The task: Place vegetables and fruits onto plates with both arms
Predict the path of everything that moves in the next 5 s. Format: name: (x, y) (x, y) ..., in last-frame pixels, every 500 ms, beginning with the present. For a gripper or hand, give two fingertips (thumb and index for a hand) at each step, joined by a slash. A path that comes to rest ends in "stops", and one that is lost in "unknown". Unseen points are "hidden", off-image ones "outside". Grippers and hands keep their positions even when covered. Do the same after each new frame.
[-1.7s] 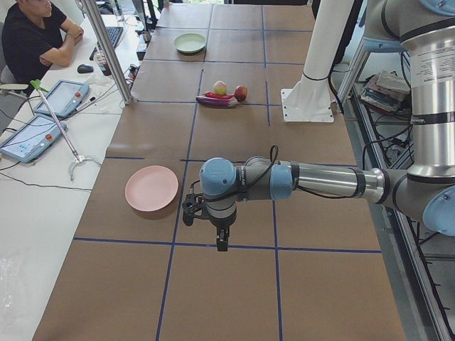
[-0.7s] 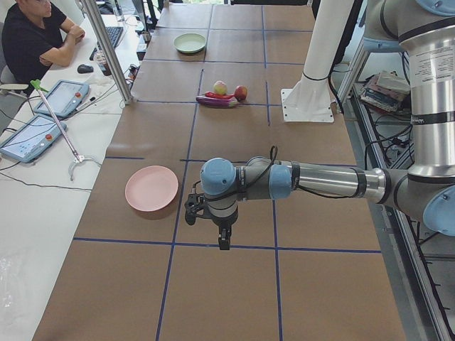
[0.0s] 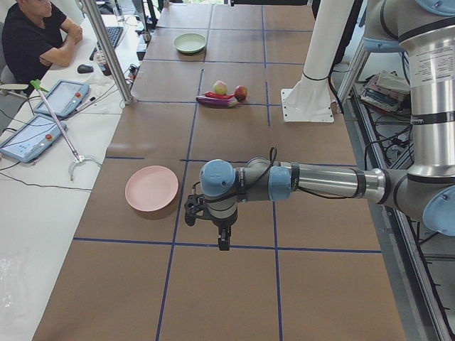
yellow-green peach: (220, 88) (220, 88) (220, 88) (220, 88) (220, 88) (220, 88) (219, 86) (217, 81) (216, 76) (205, 57) (193, 36)
robot's left gripper: (226, 245)/(228, 219) (225, 243)/(227, 217) (223, 242)/(226, 216) (223, 242)/(226, 216) (221, 241)/(225, 215) (221, 241)/(225, 216) (223, 242)/(226, 216) (224, 243)/(228, 217) (223, 242)/(227, 217) (218, 230)/(224, 206) (205, 190)/(211, 169)
robot's right gripper: (233, 8)/(232, 4) (231, 15)/(230, 11) (225, 31)/(225, 27) (223, 52)/(223, 48) (220, 75)/(222, 68) (219, 86)/(223, 77) (218, 91)/(222, 82) (217, 93)/(220, 85) (214, 81)/(217, 74) (201, 56)/(204, 48) (190, 37)/(192, 29)

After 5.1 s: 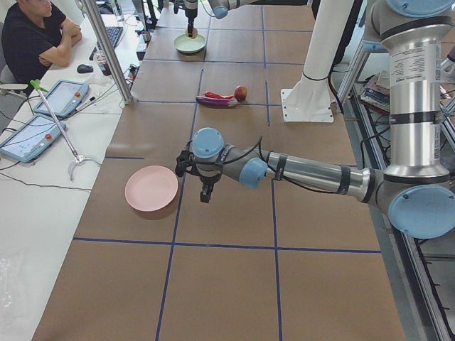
purple eggplant: (217, 102) hidden hidden hidden (217, 102) (215, 101) (212, 102) (190, 123) (168, 144) (159, 165) (149, 187)
robot's left gripper: (203, 180)/(209, 159) (208, 134)/(213, 117) (213, 112)/(218, 99) (214, 103)/(218, 91) (214, 105)/(218, 94) (214, 106)/(216, 100) (208, 104)/(209, 99) (184, 123)/(184, 118) (159, 157)/(159, 153) (144, 186)/(146, 181) (141, 191)/(145, 180)
robot's right gripper: (190, 36)/(191, 28) (190, 32)/(191, 25) (192, 36)/(192, 29) (191, 36)/(191, 28) (193, 34)/(192, 28) (196, 31)/(196, 26) (201, 31)/(203, 27) (218, 42)/(222, 39) (229, 59)/(233, 55) (233, 66)/(238, 62) (238, 75)/(244, 70)

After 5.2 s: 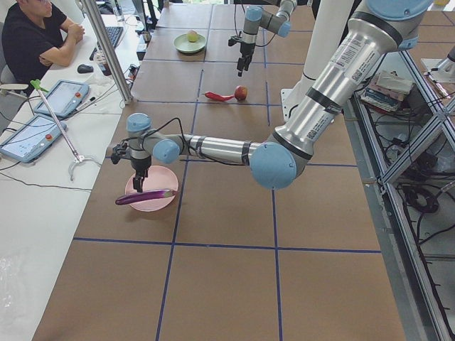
round red fruit: (241, 93) (241, 93) (241, 93) (241, 93) (241, 93) (238, 89) (226, 71) (213, 53) (203, 41) (195, 39) (188, 38)
hand on the left: (75, 26)/(82, 28) (75, 25)/(81, 27) (74, 25)/(81, 27) (74, 25)/(80, 27) (74, 25)/(80, 27) (74, 25)/(80, 27) (72, 23)/(78, 25) (70, 22)/(76, 24) (70, 27)/(77, 30) (76, 44)/(84, 47) (82, 60)/(91, 64)
hand on the right: (81, 31)/(78, 38) (80, 31)/(78, 38) (80, 31)/(77, 38) (80, 31)/(77, 38) (80, 31)/(77, 38) (79, 31)/(76, 37) (78, 30)/(74, 33) (76, 29)/(71, 28) (71, 32)/(65, 30) (58, 42)/(53, 44) (46, 52)/(42, 58)
robot's left gripper: (140, 191)/(146, 176) (140, 190)/(146, 175) (140, 188)/(146, 173) (141, 188)/(147, 172) (141, 187)/(147, 172) (143, 184)/(149, 169) (158, 158)/(159, 142) (180, 131)/(180, 116) (193, 111)/(194, 97) (202, 102)/(205, 89) (206, 98)/(209, 87)
robot's right gripper: (242, 80)/(247, 75) (241, 89)/(247, 83) (239, 93)/(245, 85) (239, 95)/(244, 87) (238, 96)/(243, 89) (238, 93)/(242, 87) (236, 74)/(240, 68) (217, 55)/(219, 48) (198, 42)/(201, 35) (190, 43)/(193, 36) (187, 41)/(190, 34)

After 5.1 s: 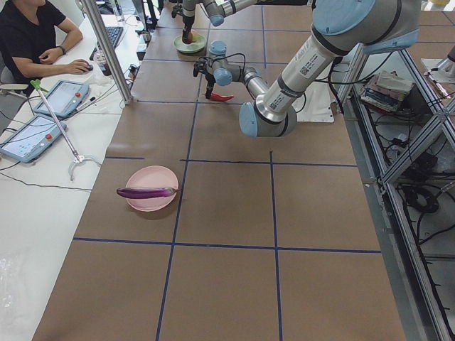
red chili pepper: (218, 97) (218, 97) (212, 100) (193, 113) (176, 127) (163, 147) (155, 163) (154, 172) (153, 180) stops
robot's left gripper: (207, 99)/(210, 88) (212, 100)/(214, 91) (209, 98)/(210, 94) (188, 108)/(189, 104) (162, 133)/(163, 129) (148, 154)/(149, 150) (147, 170)/(148, 167) (144, 182)/(146, 177) (136, 189)/(144, 174) (145, 207)/(155, 187) (167, 229)/(174, 206)
robot's right gripper: (187, 41)/(190, 34) (186, 41)/(189, 32) (185, 40)/(189, 31) (187, 32)/(190, 25) (199, 28)/(202, 22) (207, 25)/(209, 19) (211, 23)/(213, 18) (212, 22)/(214, 17) (215, 20)/(217, 15) (221, 14)/(222, 9) (227, 6)/(227, 1)

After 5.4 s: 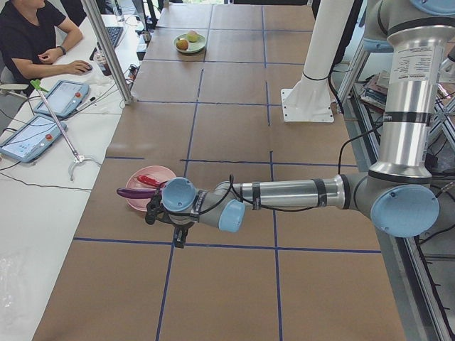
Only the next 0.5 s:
robot's left gripper: (182, 241)/(188, 216) (192, 253)/(199, 228)

